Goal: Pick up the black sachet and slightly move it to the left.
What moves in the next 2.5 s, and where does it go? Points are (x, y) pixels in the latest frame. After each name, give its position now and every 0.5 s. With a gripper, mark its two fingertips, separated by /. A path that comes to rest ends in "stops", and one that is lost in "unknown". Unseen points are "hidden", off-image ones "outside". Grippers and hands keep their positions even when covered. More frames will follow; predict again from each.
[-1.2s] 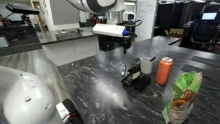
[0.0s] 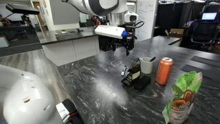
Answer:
black sachet: (132, 73) (132, 73) (132, 73) (132, 73) (130, 66) (119, 61)
robot gripper: (114, 51)/(128, 55) (122, 57)/(135, 62) (129, 62)/(138, 67) (132, 66)/(136, 69) (130, 58)/(132, 59) (118, 53)/(121, 54)

